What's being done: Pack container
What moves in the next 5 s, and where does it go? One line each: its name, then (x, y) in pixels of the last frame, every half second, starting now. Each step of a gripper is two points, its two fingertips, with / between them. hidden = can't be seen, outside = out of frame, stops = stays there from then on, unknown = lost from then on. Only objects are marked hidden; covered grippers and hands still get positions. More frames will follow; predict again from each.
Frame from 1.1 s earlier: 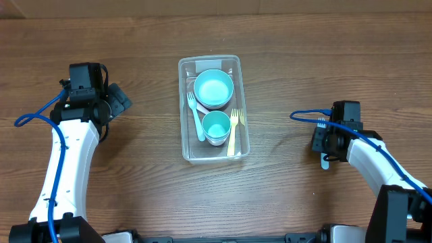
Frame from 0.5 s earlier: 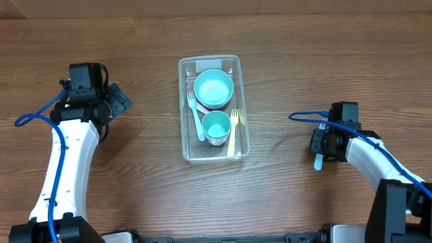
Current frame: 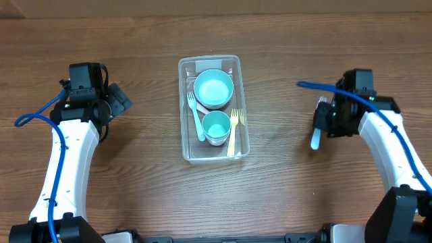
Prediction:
light blue plastic fork: (319, 123) (283, 120) (247, 117) (237, 125) (234, 131) stops
robot's right gripper: (316, 122)/(319, 122) (264, 110)/(266, 110) (238, 113)/(241, 113) (239, 110)/(256, 109) (290, 88)/(322, 97) (290, 88)/(322, 98) (298, 82)/(332, 92) (375, 134)/outside (315, 135)/(356, 125) (301, 136)/(337, 128) (296, 140)/(330, 134)

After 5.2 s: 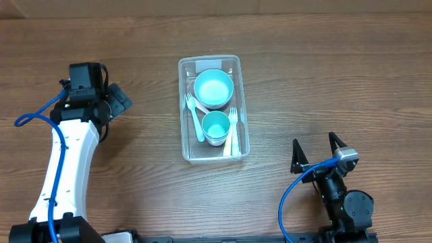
robot's left gripper: (89, 121)/(118, 99) (89, 121)/(118, 99) (62, 115)/(95, 88) (38, 195)/(75, 172) (66, 205)/(99, 182) (77, 151)/(107, 136) (96, 139)/(134, 135) (101, 142)/(140, 141) stops

